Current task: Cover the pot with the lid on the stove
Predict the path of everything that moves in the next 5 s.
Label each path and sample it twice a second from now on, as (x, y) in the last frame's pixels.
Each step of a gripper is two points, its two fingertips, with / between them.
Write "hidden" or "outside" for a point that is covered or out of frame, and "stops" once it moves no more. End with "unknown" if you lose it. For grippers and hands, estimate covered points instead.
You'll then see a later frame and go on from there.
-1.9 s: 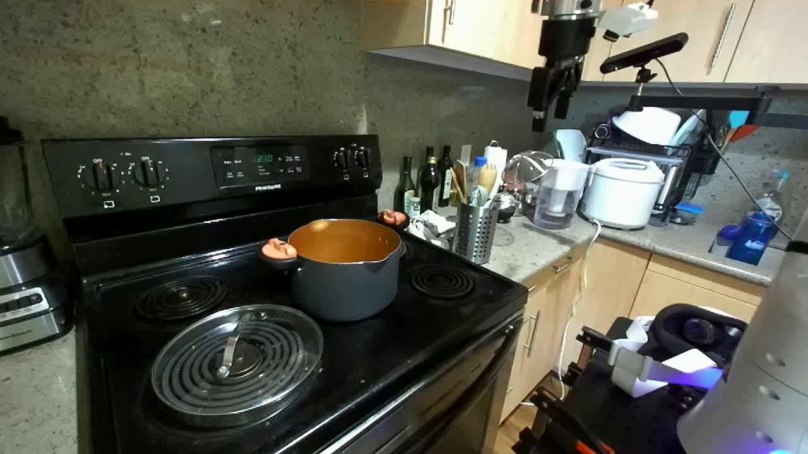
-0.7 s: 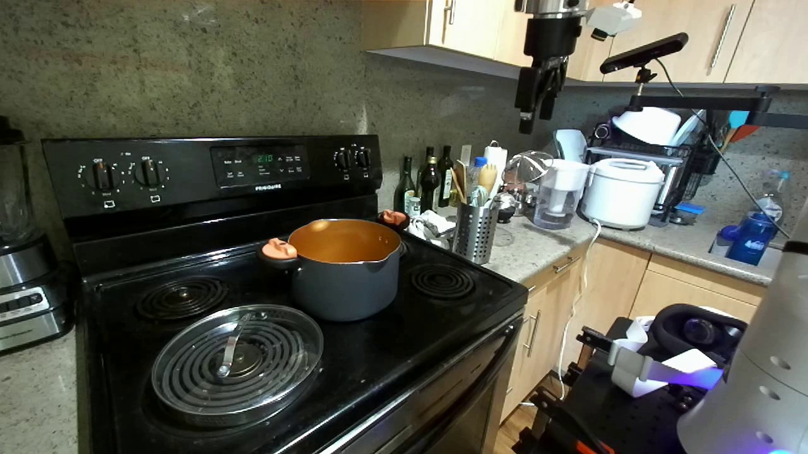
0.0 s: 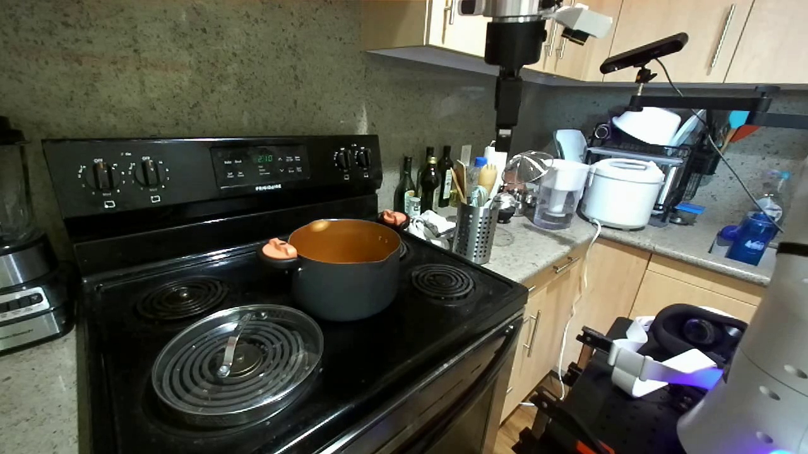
gripper: (500, 131)/(501, 150) (485, 144)/(496, 167) (484, 148)/(494, 171) (448, 162)/(461, 187) (408, 196)/(431, 222) (387, 210)/(413, 239) (381, 211)/(406, 240) (326, 206)/(345, 234) (291, 194)/(287, 221) (304, 177)/(293, 207) (299, 178)/(288, 208)

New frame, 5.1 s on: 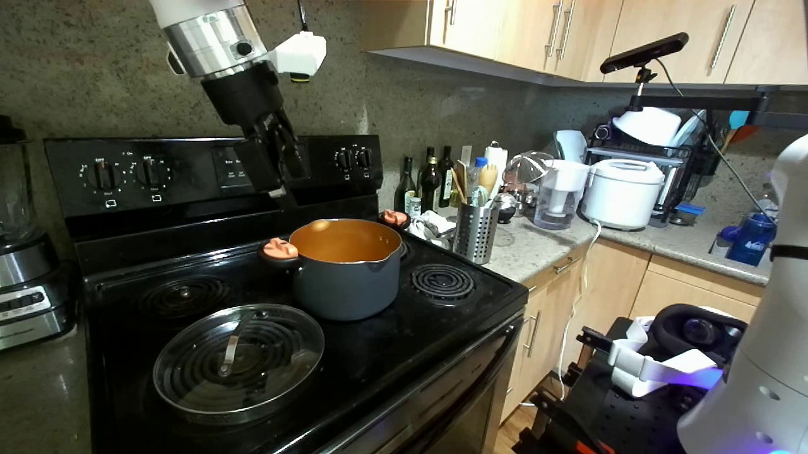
gripper: (297, 178)/(289, 207) (275, 182)/(282, 205) (266, 215)/(291, 229) (278, 248)/(320, 242) (281, 249)/(322, 242) (258, 258)/(301, 257) (235, 271)/(283, 273) (219, 276)/(271, 279) (219, 278)/(271, 281) (217, 300)/(271, 301) (230, 308)/(283, 306)

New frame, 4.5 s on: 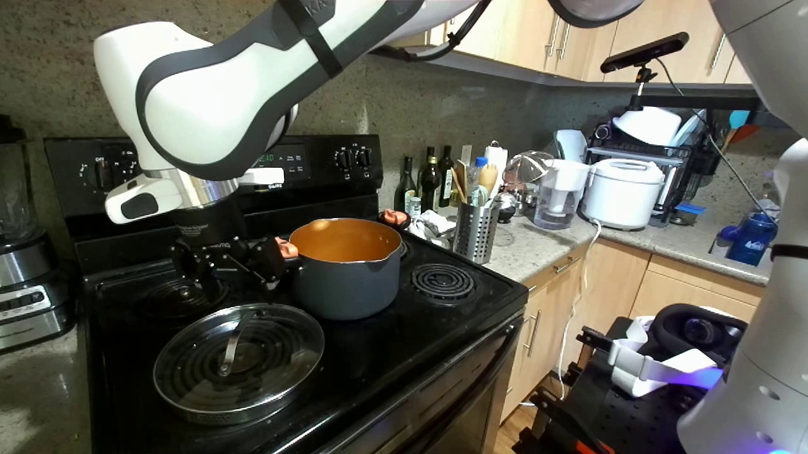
glass pot lid: (237, 359) (237, 359) (237, 359) (237, 359) (239, 359) (232, 358) (215, 355) (198, 348) (169, 330) (138, 308) (130, 253)
gripper: (216, 299)/(270, 300) (230, 307)/(282, 305) (233, 326)/(288, 320) (239, 333)/(280, 328) (243, 327)/(253, 326) (243, 326)/(252, 326) (232, 325)/(241, 325) (206, 309)/(216, 308) (181, 287)/(192, 287) (151, 263)/(164, 263) (139, 196)/(154, 197)

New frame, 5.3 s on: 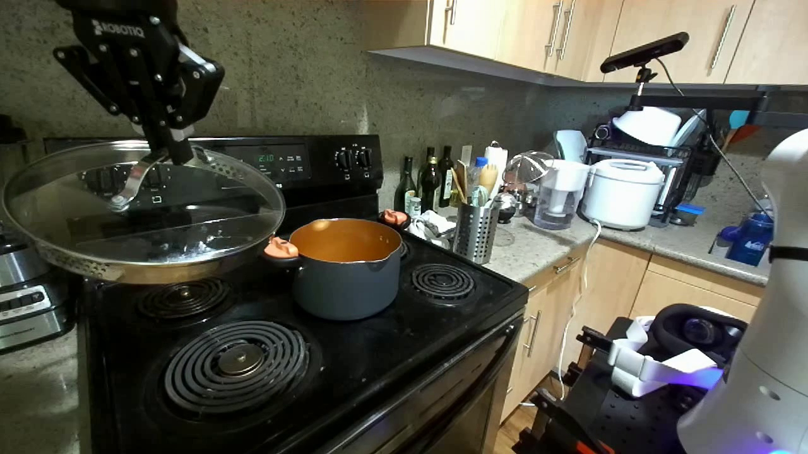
glass pot lid: (143, 211) (211, 196) (273, 186) (313, 180) (328, 180) (331, 185) (331, 191) (331, 203) (329, 207) (329, 203) (332, 200)
gripper: (163, 158)/(176, 160) (224, 144)/(235, 147) (280, 146)/(289, 148) (320, 145)/(326, 147) (332, 148)/(338, 151) (333, 154)/(339, 156) (333, 158)/(339, 160) (335, 174)/(341, 177) (332, 175)/(338, 178) (332, 172)/(336, 175) (335, 168)/(339, 171)

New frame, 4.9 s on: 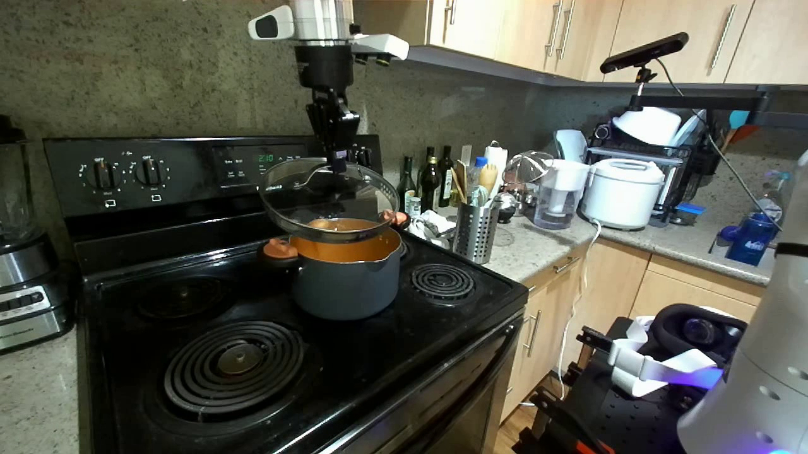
glass pot lid: (330, 199) (338, 202) (346, 206) (340, 209) (342, 210) (346, 217) (350, 224) (348, 227) (345, 229) stops
gripper: (334, 169)/(337, 171) (343, 170)/(346, 173) (350, 178)/(353, 180) (342, 182)/(344, 184) (344, 182)/(346, 184) (347, 190)/(349, 191) (353, 199)/(354, 201) (351, 200)/(352, 202) (345, 205)/(346, 206) stops

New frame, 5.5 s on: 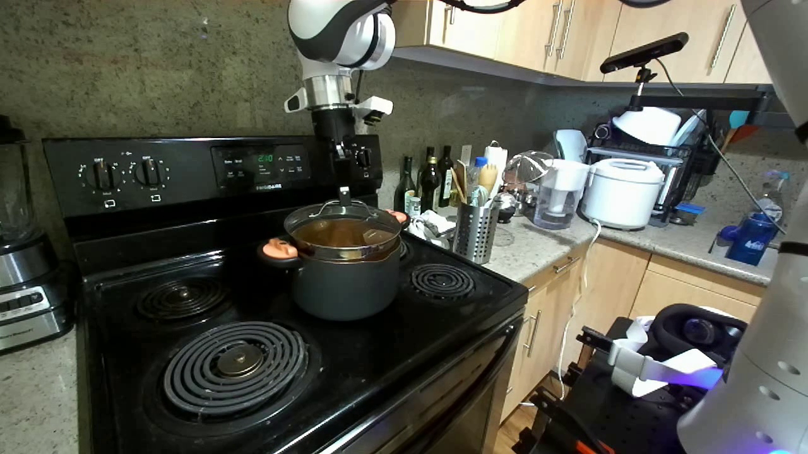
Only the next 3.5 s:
gripper: (344, 205)/(345, 206) (345, 209)/(346, 209) (346, 211)/(347, 212) (346, 216)/(347, 217) (346, 218)/(347, 219) (345, 211)/(348, 213) (342, 196)/(348, 199) (329, 140)/(338, 145)

